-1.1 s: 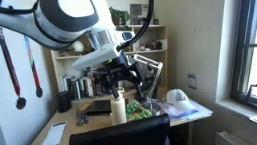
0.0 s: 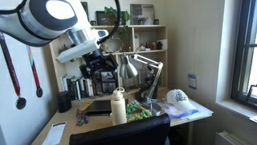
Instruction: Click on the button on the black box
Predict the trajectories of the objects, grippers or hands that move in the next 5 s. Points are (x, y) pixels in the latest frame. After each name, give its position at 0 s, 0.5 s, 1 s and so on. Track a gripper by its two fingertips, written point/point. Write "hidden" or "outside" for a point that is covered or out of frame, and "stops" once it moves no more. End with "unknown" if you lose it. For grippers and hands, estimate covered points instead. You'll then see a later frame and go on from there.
gripper: (116, 78)/(98, 84) (80, 70)/(64, 76) (60, 72)/(44, 78) (54, 70)/(38, 76) (54, 72)/(38, 78) (57, 77)/(45, 82) (59, 82)/(51, 86) (57, 86)/(55, 87) (57, 91)/(57, 91) (58, 92)/(58, 92) (59, 93)/(59, 93)

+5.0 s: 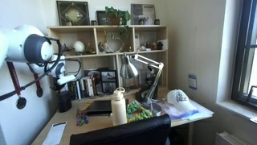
gripper: (59, 93)/(59, 93) (60, 93)/(60, 93) (61, 94)/(61, 94) (61, 94)/(61, 94) (61, 94)/(61, 94) (61, 94)/(61, 94) (61, 94)/(61, 94) (61, 86)/(60, 86) (59, 75)/(59, 75) (52, 69)/(52, 69) (53, 70)/(53, 70)

